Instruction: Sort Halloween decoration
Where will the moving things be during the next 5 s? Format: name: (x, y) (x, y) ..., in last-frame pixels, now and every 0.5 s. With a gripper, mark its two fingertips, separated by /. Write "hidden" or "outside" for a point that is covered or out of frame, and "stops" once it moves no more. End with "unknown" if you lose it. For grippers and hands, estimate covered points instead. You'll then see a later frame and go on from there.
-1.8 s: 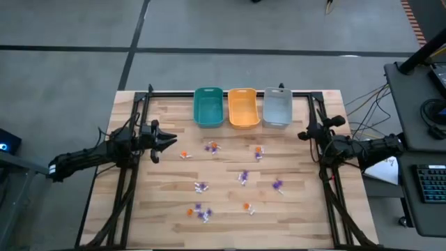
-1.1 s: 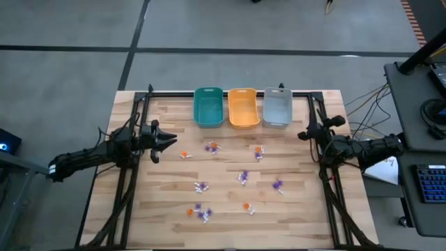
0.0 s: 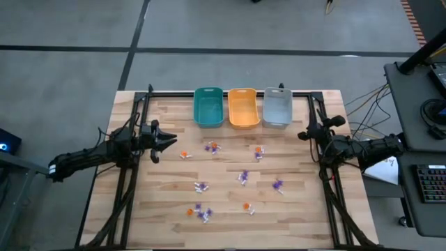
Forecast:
robot's left gripper: (177, 137)/(178, 140) (176, 132)/(176, 135) (149, 104)/(149, 105) (146, 100)/(145, 102) (159, 85)/(160, 87) (173, 76)/(175, 79) (174, 76)/(176, 78) (174, 76)/(176, 78) (188, 91)/(190, 93) (195, 110)/(197, 112) (199, 117)/(201, 118)
robot's right gripper: (308, 113)/(314, 111) (308, 113)/(314, 110) (308, 113)/(314, 110) (308, 113)/(314, 110) (306, 114)/(311, 111) (281, 144)/(282, 138) (282, 141)/(285, 136) (284, 143)/(287, 137) (290, 123)/(290, 121) (288, 133)/(292, 133) (276, 136)/(281, 134)

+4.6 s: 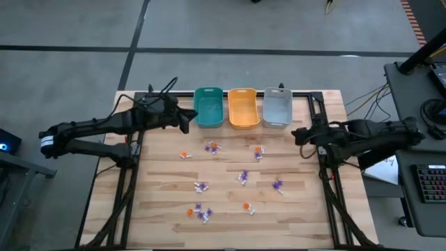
robot's right gripper: (288, 135)/(293, 134) (272, 136)/(277, 134) (250, 144)/(254, 138) (257, 144)/(262, 141) (256, 146)/(261, 143) (257, 146)/(258, 145) (255, 147)/(261, 145) (254, 148)/(260, 145) (256, 149)/(262, 147) (254, 150)/(259, 148) (251, 150)/(255, 148)

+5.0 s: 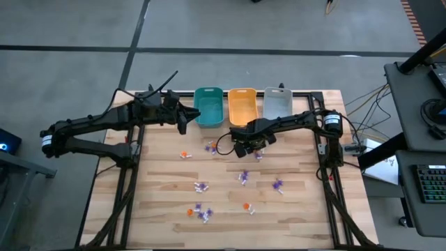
robot's right gripper: (251, 150)/(255, 148) (251, 152)/(258, 149) (250, 153)/(257, 150) (251, 153)/(254, 151) (250, 151)/(252, 150) (248, 147)/(248, 147) (248, 147)/(248, 147) (246, 143)/(246, 143) (256, 145)/(256, 144) (250, 150)/(253, 143) (248, 152)/(251, 145)

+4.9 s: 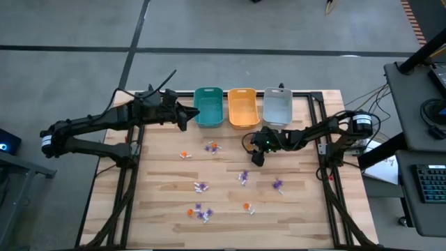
robot's left gripper: (198, 110)/(200, 111) (198, 110)/(200, 111) (198, 110)/(200, 111) (199, 106)/(201, 108) (200, 105)/(201, 106) (200, 105)/(201, 106) (202, 106)/(203, 107) (200, 117)/(201, 118) (193, 139)/(194, 142) (194, 151)/(194, 156) (192, 150)/(193, 157)
robot's right gripper: (248, 152)/(251, 145) (248, 150)/(250, 146) (248, 150)/(250, 147) (248, 146)/(249, 144) (238, 111)/(240, 109) (241, 111)/(243, 109) (239, 111)/(244, 107) (243, 104)/(248, 101) (249, 113)/(252, 108) (251, 120)/(254, 114) (251, 125)/(254, 120)

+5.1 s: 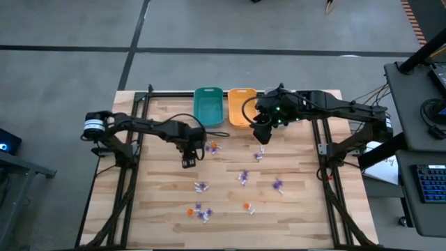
robot's left gripper: (192, 150)/(192, 157) (190, 152)/(191, 158) (191, 155)/(191, 155) (194, 153)/(194, 153) (206, 127)/(206, 127) (207, 101)/(207, 101) (209, 100)/(209, 100) (210, 100)/(210, 100) (206, 104)/(206, 104) stops
robot's right gripper: (251, 126)/(254, 120) (251, 125)/(254, 120) (251, 125)/(254, 120) (251, 126)/(254, 120) (251, 124)/(255, 118) (252, 122)/(255, 116) (257, 119)/(260, 113) (259, 105)/(262, 99) (258, 86)/(262, 81) (256, 70)/(261, 65) (254, 69)/(259, 65)

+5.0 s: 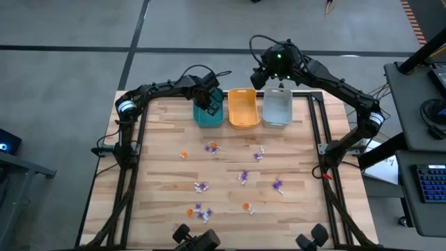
robot's left gripper: (205, 106)/(205, 106) (213, 94)/(213, 94) (222, 105)/(222, 105) (219, 112)/(219, 112) (205, 119)/(205, 119) (198, 119)/(198, 119) stops
robot's right gripper: (254, 69)/(259, 65) (252, 76)/(256, 73) (256, 107)/(260, 103) (253, 127)/(256, 123) (254, 144)/(258, 142) (268, 156)/(272, 155) (263, 153)/(267, 152) (262, 153)/(265, 152) (262, 153)/(266, 152) (264, 153)/(267, 152) (267, 152)/(267, 152)

